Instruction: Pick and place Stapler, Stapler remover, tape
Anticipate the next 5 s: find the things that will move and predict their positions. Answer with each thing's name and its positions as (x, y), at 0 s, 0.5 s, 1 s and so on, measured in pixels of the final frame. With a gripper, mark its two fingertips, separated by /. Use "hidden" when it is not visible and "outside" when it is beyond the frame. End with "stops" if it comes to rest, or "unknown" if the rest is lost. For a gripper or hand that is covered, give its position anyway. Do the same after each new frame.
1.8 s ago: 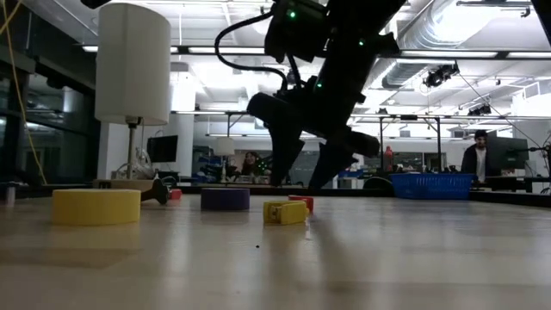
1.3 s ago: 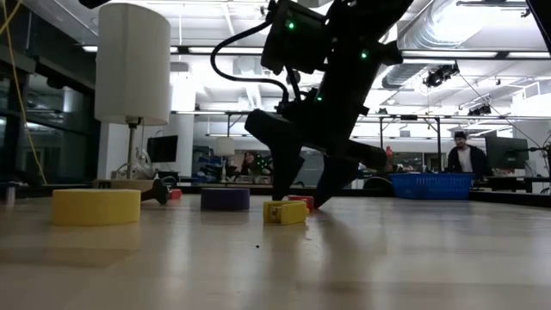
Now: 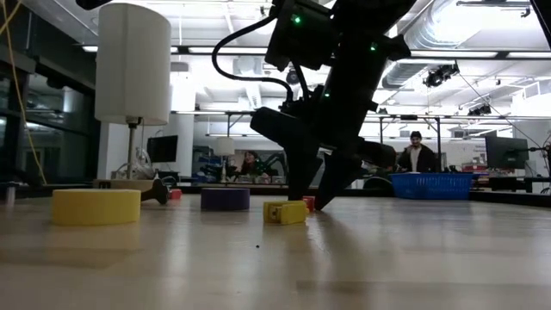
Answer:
red stapler: (302, 205) (300, 205) (300, 205) (299, 205) (298, 204) (287, 180) (252, 92) (226, 6) hidden hidden hidden
robot's right gripper: (294, 218)/(316, 220) (283, 212)/(305, 216) (289, 214)/(305, 216) (295, 215)/(303, 216) (297, 218)/(304, 219) (289, 183)/(295, 186) (246, 89)/(249, 97) outside outside outside outside

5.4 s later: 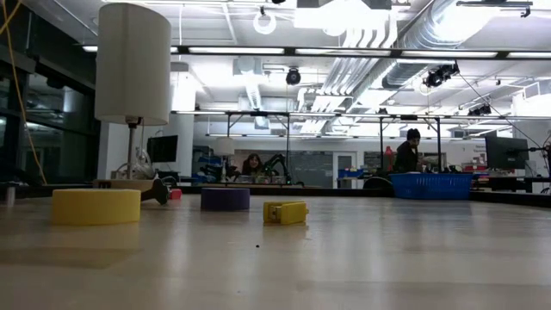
robot's right gripper: outside outside outside outside outside outside outside outside/(240, 22) (245, 15)/(247, 37) (244, 18)/(248, 39) (244, 22)/(248, 42)

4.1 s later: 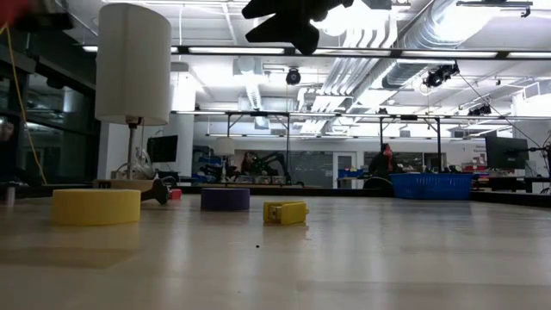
robot's left gripper: (8, 2)/outside outside outside outside outside outside outside outside outside stops
robot's right gripper: (245, 15)/(247, 37) (244, 20)/(248, 40) (243, 22)/(249, 42) (244, 23)/(250, 44) (264, 48)/(267, 66) (278, 54)/(273, 68) (306, 102)/(288, 107) (299, 144)/(280, 143) (295, 186)/(270, 181) (303, 217)/(277, 208) (300, 218)/(284, 213)

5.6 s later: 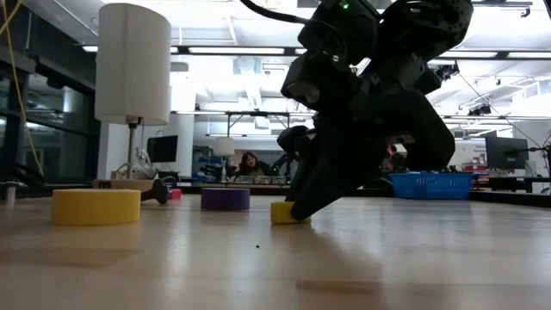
yellow stapler: (291, 213) (244, 146) (190, 35) hidden (176, 2) (177, 8) (173, 10) (170, 10) (169, 9) (165, 6) (165, 6)
robot's left gripper: outside outside (27, 8)/outside (129, 26)/outside (149, 19)/outside (155, 19)/outside (159, 20)/outside (159, 16)/outside (162, 13)/outside (161, 12)/outside (159, 10)/outside
robot's right gripper: (294, 216)/(289, 215) (247, 147)/(243, 149) (193, 36)/(192, 42) outside outside (181, 9)/(183, 15) (170, 7)/(172, 14) (171, 8)/(173, 15) (170, 6)/(172, 13) (165, 0)/(167, 7) outside/(167, 7)

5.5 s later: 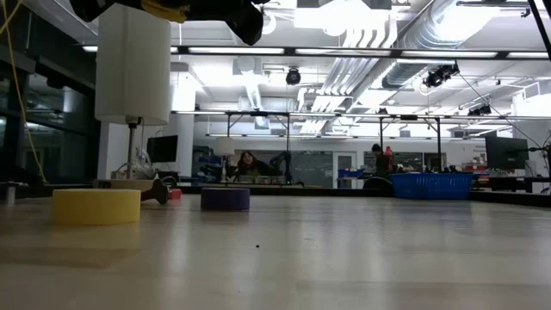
yellow stapler: (165, 6) (159, 13) (152, 20) (5, 38) hidden hidden hidden hidden hidden hidden hidden
robot's left gripper: (158, 8)/outside (158, 8)/(157, 0) (146, 20)/(144, 12) outside outside outside outside outside outside outside outside
robot's right gripper: (165, 0)/(167, 7) outside/(168, 9) outside/(172, 7) (183, 11)/(188, 27) (184, 14)/(188, 29) (185, 19)/(190, 33) (186, 22)/(191, 35) (186, 23)/(192, 36) (186, 23)/(192, 37) (190, 29)/(195, 41) (225, 72)/(228, 80)

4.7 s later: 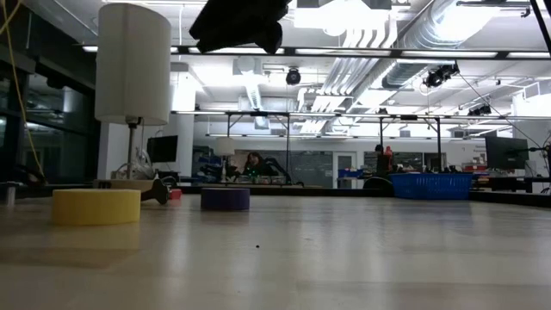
robot's left gripper: outside outside (57, 93)/(58, 84) (121, 112)/(125, 111) (131, 163)/(131, 167) (128, 178)/(127, 184) (120, 192)/(119, 199) (120, 200)/(121, 207) (132, 203)/(132, 208) (146, 199)/(145, 203) (152, 196)/(151, 198)
robot's right gripper: (195, 36)/(200, 47) (244, 89)/(246, 97) (290, 124)/(289, 128) (314, 135)/(311, 139) (348, 124)/(342, 132) (346, 102)/(340, 109) (352, 88)/(347, 95) stops

